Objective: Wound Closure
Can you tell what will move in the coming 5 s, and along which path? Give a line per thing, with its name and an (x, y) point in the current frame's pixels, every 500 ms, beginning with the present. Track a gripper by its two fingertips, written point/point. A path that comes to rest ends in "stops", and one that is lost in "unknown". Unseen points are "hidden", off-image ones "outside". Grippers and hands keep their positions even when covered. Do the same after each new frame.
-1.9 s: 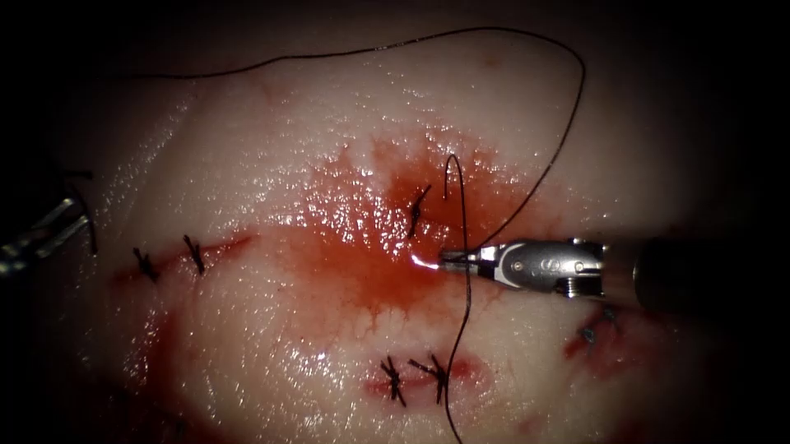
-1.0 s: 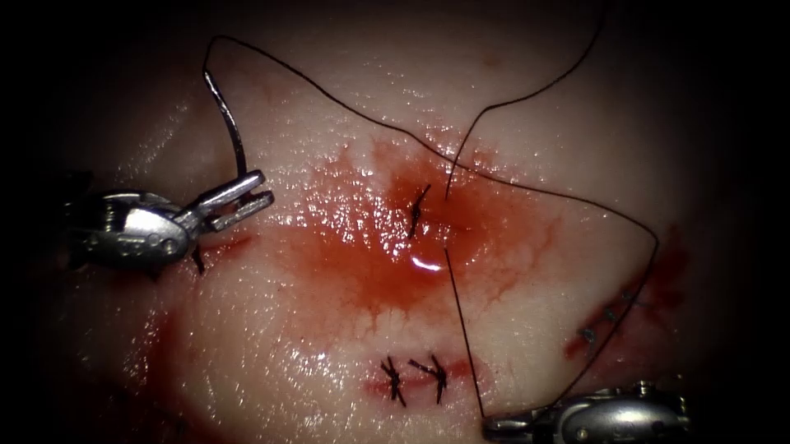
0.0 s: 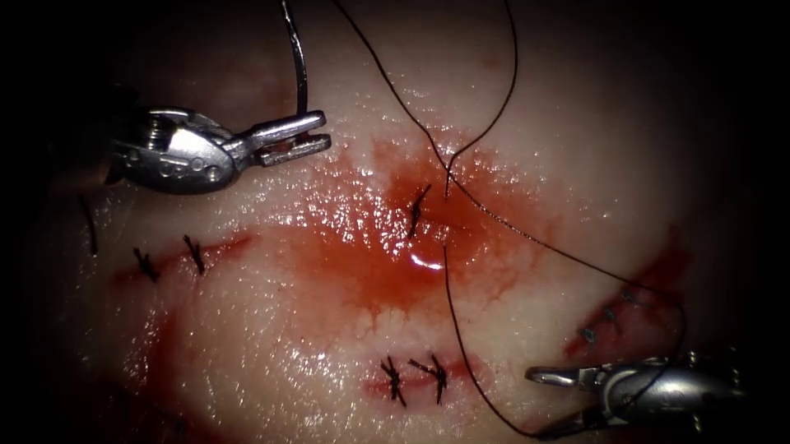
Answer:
curved suture needle: (299, 58) (265, 51) (273, 53) (279, 55) stops
black suture thread: (506, 234) (500, 228) (504, 232) (501, 230) (499, 229) (498, 233) (493, 240) (491, 246) stops
left gripper: (322, 117)/(330, 141) (285, 106)/(293, 130) (294, 107)/(300, 130) (301, 98)/(305, 119) stops
right gripper: (527, 374)/(538, 435) (654, 376)/(667, 432) (705, 231)/(701, 292) (516, 241)/(522, 299) (444, 247)/(455, 299) (434, 296)/(438, 316) (437, 387)/(440, 396) (430, 418)/(446, 437) (427, 387)/(441, 405) (425, 344)/(434, 358) (423, 302)/(426, 312)

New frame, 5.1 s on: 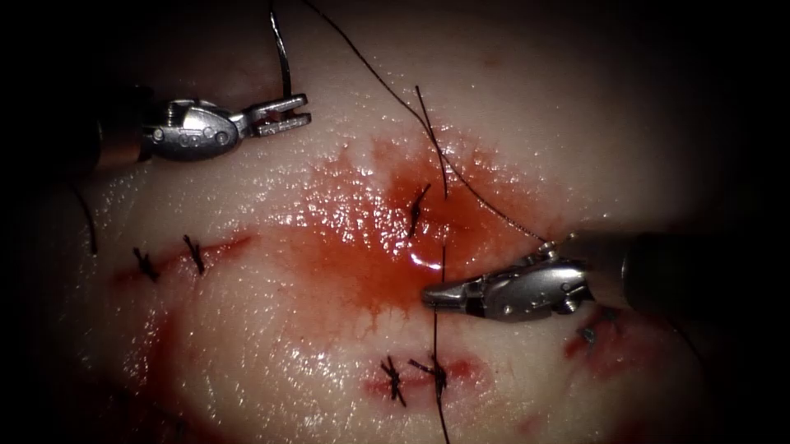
curved suture needle: (283, 59) (321, 30) (322, 16) (276, 26) (285, 35) (290, 42) (291, 60) (288, 72) (283, 84) (279, 97) (279, 97)
left gripper: (305, 99)/(310, 117) (338, 63)/(340, 81) (337, 41)/(338, 58) (294, 52)/(296, 68) (302, 63)/(304, 79) (307, 71)/(309, 87) (309, 90)/(310, 106) (307, 101)/(307, 125) (279, 90)/(286, 149) (240, 81)/(265, 180) (251, 113)/(296, 215)
right gripper: (422, 294)/(425, 302) (418, 342)/(427, 368) (449, 285)/(457, 341) (491, 174)/(478, 226) (461, 129)/(439, 162) (447, 155)/(436, 172) (444, 156)/(440, 164) (444, 145)/(439, 154) (459, 124)/(452, 146) (520, 112)/(511, 159) (573, 132)/(570, 189)

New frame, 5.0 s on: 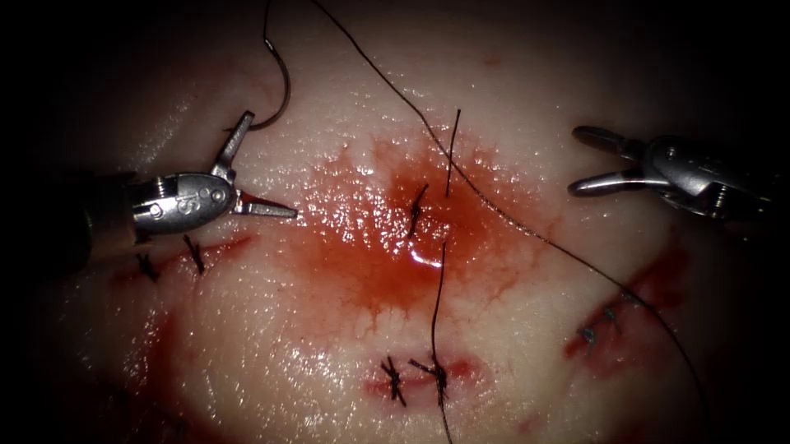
left gripper: (251, 113)/(296, 215) (381, 260)/(393, 337) (426, 345)/(417, 406) (465, 399)/(448, 438) (486, 424)/(475, 441) (479, 416)/(475, 425) (461, 378)/(456, 388) (445, 345)/(441, 355) (452, 333)/(449, 344) (448, 330)/(443, 346) (445, 317)/(434, 357)
right gripper: (573, 132)/(570, 189) (565, 143)/(563, 200) (562, 142)/(558, 199) (554, 146)/(551, 202) (541, 151)/(539, 208) (508, 179)/(511, 236) (449, 236)/(465, 293) (411, 265)/(430, 321) (391, 258)/(408, 315) (362, 259)/(373, 310) (357, 254)/(357, 266)

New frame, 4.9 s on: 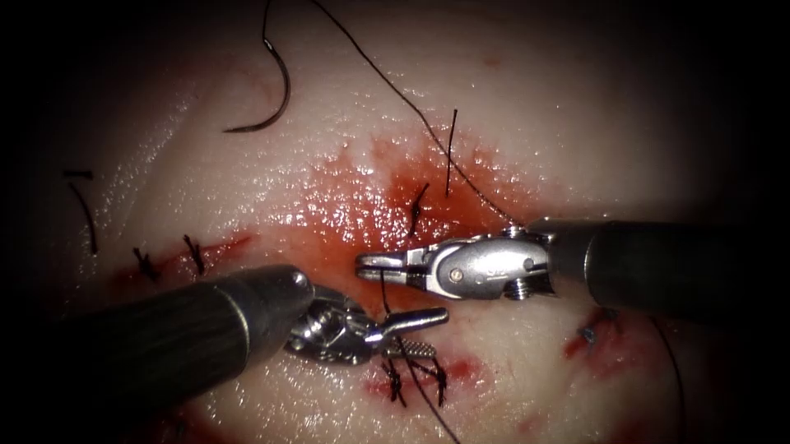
black suture thread: (480, 247) (474, 244) (467, 242) (463, 240) (462, 239) (455, 240) (449, 240) (443, 238) (437, 235) stops
left gripper: (447, 314)/(434, 353) (440, 329)/(430, 372) (433, 344)/(425, 392) (432, 358)/(424, 408) (427, 370)/(418, 412) (401, 380)/(397, 406) (375, 389)/(375, 401) (359, 376)/(359, 384) (346, 356)/(345, 364) (332, 337)/(331, 344) (338, 335)/(336, 342)
right gripper: (357, 260)/(357, 273) (359, 228)/(360, 239) (362, 196)/(362, 206) (364, 173)/(365, 183) (370, 170)/(371, 180) (380, 173)/(381, 183) (389, 176)/(391, 186) (431, 160)/(433, 185) (482, 139)/(484, 184) (532, 119)/(534, 183) (444, 107)/(446, 146)

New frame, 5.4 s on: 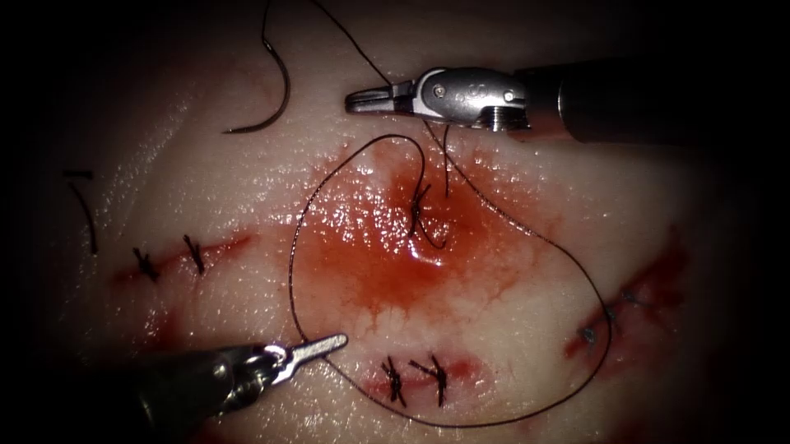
black suture thread: (434, 234) (432, 213) (439, 210) (450, 221) (462, 234) (475, 248) (478, 249) (478, 244) (467, 222) (461, 211) (460, 205)
left gripper: (346, 338)/(344, 344) (337, 263)/(337, 270) (348, 232)/(348, 238) (381, 267)/(380, 274) (418, 305)/(417, 313) (463, 345)/(460, 353) (475, 344)/(472, 353) (472, 341)/(469, 350) (435, 256)/(433, 267) (417, 205)/(414, 216) (425, 182)/(421, 193)
right gripper: (346, 99)/(347, 109) (352, 176)/(354, 186) (352, 206)/(354, 216) (357, 192)/(366, 228) (361, 181)/(374, 238) (359, 178)/(369, 236) (358, 175)/(365, 234) (366, 164)/(365, 221) (385, 188)/(385, 244) (398, 215)/(398, 271) (379, 244)/(397, 298)

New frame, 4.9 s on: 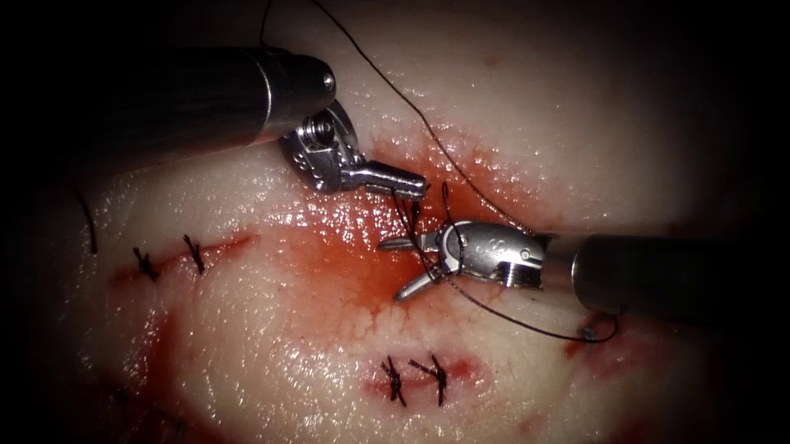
black suture thread: (460, 205) (459, 204) (458, 203) (459, 201) (466, 211) (474, 217) (482, 222) stops
left gripper: (427, 184)/(422, 195) (418, 174)/(414, 184) (409, 168)/(406, 177) (406, 190)/(403, 199) (430, 226)/(427, 235) (449, 249)/(446, 257) (467, 268)/(464, 277) (480, 249)/(479, 259) (477, 261)/(474, 271) stops
right gripper: (379, 244)/(396, 298) (377, 243)/(398, 295) (378, 237)/(402, 287) (395, 208)/(416, 253) (415, 191)/(431, 235) (442, 185)/(449, 229) (471, 182)/(468, 225) (491, 165)/(483, 206) (483, 164)/(472, 207) (478, 162)/(467, 207) (475, 159)/(465, 206)

